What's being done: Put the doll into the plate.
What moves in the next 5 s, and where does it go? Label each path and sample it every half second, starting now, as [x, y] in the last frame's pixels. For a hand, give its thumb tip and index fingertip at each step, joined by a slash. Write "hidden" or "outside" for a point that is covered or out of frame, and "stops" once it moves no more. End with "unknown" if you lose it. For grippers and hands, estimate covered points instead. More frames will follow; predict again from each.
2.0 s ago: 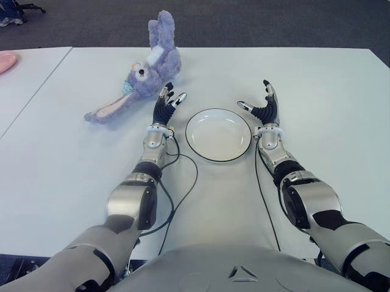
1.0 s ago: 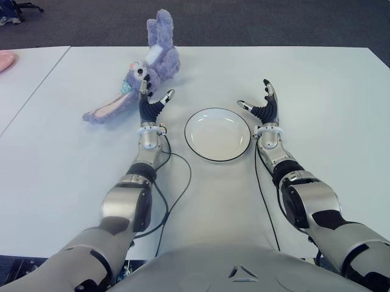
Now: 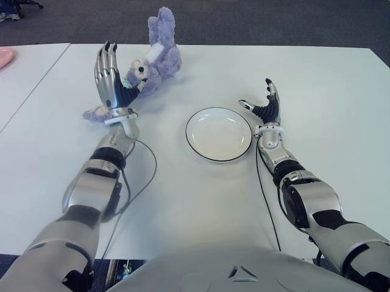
purple plush rabbit doll: [150, 71] [150, 71] [150, 71] [155, 71] [159, 71] [163, 71] [166, 71] [168, 72] stops
left robot hand: [146, 80]/[115, 44] [138, 70]/[110, 29] [127, 96]/[114, 64] [130, 113]/[120, 90] [137, 110]/[125, 93] [143, 107]/[130, 95] [146, 109]/[134, 98] [148, 113]/[137, 100] [150, 111]/[142, 100] [152, 111]/[145, 100] [152, 111]/[145, 100]
right robot hand: [239, 101]/[267, 79] [239, 102]/[267, 79] [239, 102]/[268, 79] [240, 102]/[268, 79] [247, 101]/[273, 81] [253, 100]/[277, 82] [260, 101]/[279, 83] [265, 103]/[281, 84] stops

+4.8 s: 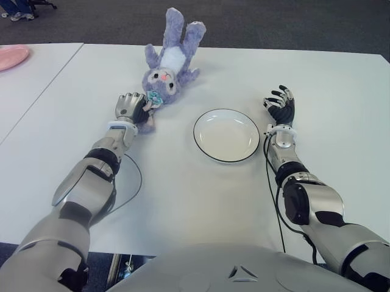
purple plush rabbit doll: [169, 71] [169, 72] [184, 72] [199, 71] [207, 71] [204, 67] [210, 70] [224, 86] [237, 106] [238, 109] [239, 112]
left robot hand: [152, 111]/[145, 100] [152, 111]/[145, 100] [159, 112]/[153, 99] [165, 112]/[161, 97] [167, 111]/[164, 96] [166, 109]/[163, 93] [171, 111]/[167, 95] [180, 124]/[177, 107] [189, 139]/[187, 122] [191, 143]/[188, 126] [192, 146]/[189, 130]

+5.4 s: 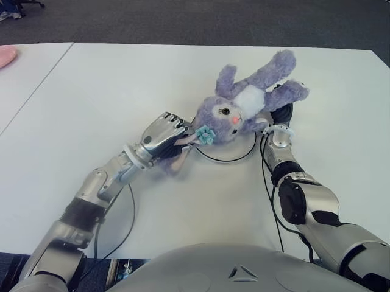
purple plush rabbit doll: [237, 111] [233, 108] [228, 106] stops
left robot hand: [192, 146]/[189, 130] [193, 144]/[188, 125] [194, 149]/[187, 123] [192, 150]/[190, 122] [190, 144]/[193, 112] [174, 119]/[175, 74] [149, 92]/[137, 41] [143, 84]/[126, 41] [152, 86]/[136, 56] [161, 90]/[146, 72] [163, 92]/[150, 83]

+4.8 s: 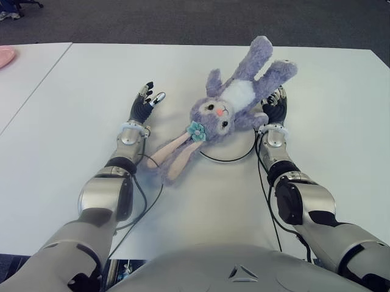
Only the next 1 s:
left robot hand: [165, 94]/[152, 83] [160, 89]/[147, 82] [158, 89]/[146, 82]

